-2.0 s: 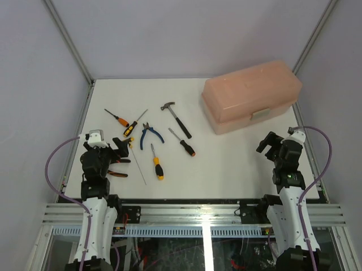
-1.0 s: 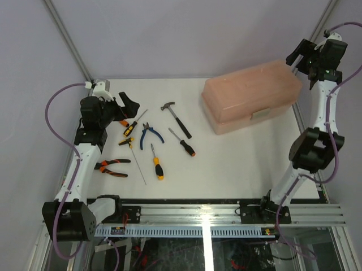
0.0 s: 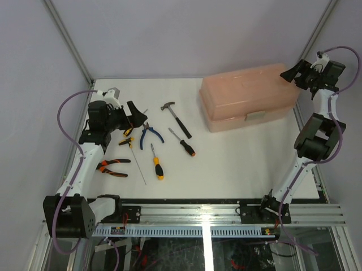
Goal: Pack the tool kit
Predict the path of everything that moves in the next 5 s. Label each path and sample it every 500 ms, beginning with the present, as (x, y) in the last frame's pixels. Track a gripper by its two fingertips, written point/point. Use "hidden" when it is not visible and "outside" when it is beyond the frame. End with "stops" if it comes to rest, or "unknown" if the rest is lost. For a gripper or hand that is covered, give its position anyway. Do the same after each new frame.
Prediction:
pink plastic toolbox: (249, 98) (236, 101) (220, 104) (223, 104) (226, 104) (230, 108) (232, 121) (231, 130) stops
robot's left gripper: (132, 119)/(148, 117) (150, 110)/(164, 107) (170, 85)/(183, 81) (183, 82)/(196, 79) (185, 81)/(197, 79) (192, 77)/(204, 76) (202, 79)/(214, 79) (210, 81)/(222, 81) (180, 55)/(193, 52) (161, 103)/(172, 95) (183, 125)/(193, 118)
robot's right gripper: (280, 75)/(291, 80) (259, 98)/(272, 101) (256, 113)/(270, 114) (267, 96)/(285, 97) (266, 79)/(279, 83) (262, 90)/(276, 92) (257, 108)/(271, 109) (253, 120)/(267, 120) (253, 99)/(269, 97) (225, 117)/(239, 114) (225, 118)/(238, 116)

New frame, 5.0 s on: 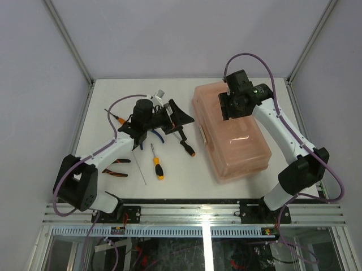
robot's left gripper: (184, 127)/(194, 119) (196, 138)/(202, 129) (201, 138)/(204, 129) (203, 138)/(206, 129) (204, 138)/(206, 131) (205, 137)/(206, 132) (205, 138)/(207, 133) (204, 138)/(207, 133) (203, 140)/(208, 133) (206, 138)/(208, 131) (206, 137)/(207, 130)
robot's right gripper: (225, 118)/(238, 116) (228, 122)/(240, 121) (228, 123)/(240, 122) (228, 123)/(239, 122) (228, 123)/(239, 122) (228, 125)/(240, 123) (229, 125)/(240, 124) (229, 126)/(241, 125) (230, 128)/(242, 126) stops

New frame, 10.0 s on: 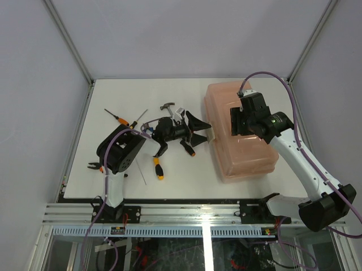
pink plastic toolbox: (240, 131) (240, 131) (240, 131) (240, 131) (240, 131) (240, 131) (240, 131) (241, 131) (243, 130) (248, 129) (246, 131)
robot's left gripper: (208, 137)/(210, 124) (194, 131)/(194, 119) (197, 122)/(196, 111) (193, 115)/(194, 105) (194, 123)/(196, 113) (201, 127)/(205, 119) (202, 128)/(205, 118) (208, 120)/(209, 109) (209, 118)/(210, 107) (218, 109)/(219, 99) (223, 103)/(223, 93)
robot's right gripper: (232, 132)/(245, 131) (232, 132)/(245, 131) (243, 125)/(260, 124) (264, 109)/(282, 109) (255, 109)/(271, 109) (253, 118)/(268, 118) (252, 118)/(263, 117) (253, 117)/(263, 118) (256, 116)/(265, 117) (263, 110)/(273, 111) (271, 108)/(281, 110)

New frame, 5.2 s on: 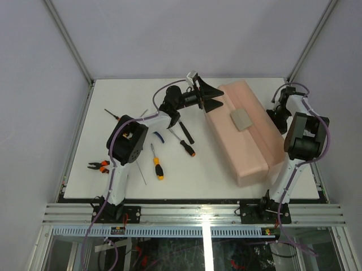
pink plastic toolbox: (245, 132) (245, 135) (249, 135) (250, 135) (250, 135) (250, 135) (250, 135) (250, 135) (251, 135) (254, 135) (255, 138)
robot's left gripper: (222, 102)/(222, 91) (213, 97)/(214, 88) (203, 82)/(206, 75) (200, 97)/(212, 92) (206, 94)/(222, 90) (209, 97)/(225, 94) (209, 97)/(225, 94) (209, 96)/(225, 94) (206, 94)/(223, 93) (205, 89)/(222, 90) (215, 89)/(234, 92)
robot's right gripper: (265, 135)/(274, 137) (266, 127)/(277, 129) (269, 99)/(283, 101) (258, 115)/(272, 116) (262, 133)/(276, 134) (269, 132)/(285, 132) (267, 133)/(282, 132) (265, 132)/(280, 131) (271, 133)/(277, 132) (276, 131)/(278, 131) (276, 136)/(278, 136)

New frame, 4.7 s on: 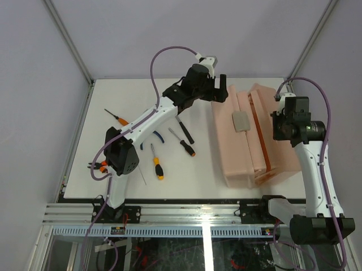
pink plastic toolbox: (255, 136) (256, 140) (256, 140) (256, 140) (253, 140) (242, 137) (235, 132) (240, 135) stops
robot's left gripper: (207, 91)/(226, 94) (217, 93)/(236, 94) (229, 100)/(248, 103) (222, 99)/(241, 105) (214, 97)/(233, 103) (192, 94)/(210, 99) (184, 105)/(200, 109) (187, 107)/(203, 111) (187, 108)/(203, 111) (187, 105)/(204, 109) (188, 103)/(204, 106)
robot's right gripper: (276, 134)/(278, 134) (276, 140)/(278, 140) (276, 140)/(278, 140) (276, 140)/(278, 140) (279, 140)/(281, 140) (284, 138)/(285, 138) (284, 136)/(285, 136) (288, 128)/(292, 129) (281, 106)/(296, 108) (260, 104)/(271, 105) (255, 110)/(267, 110)

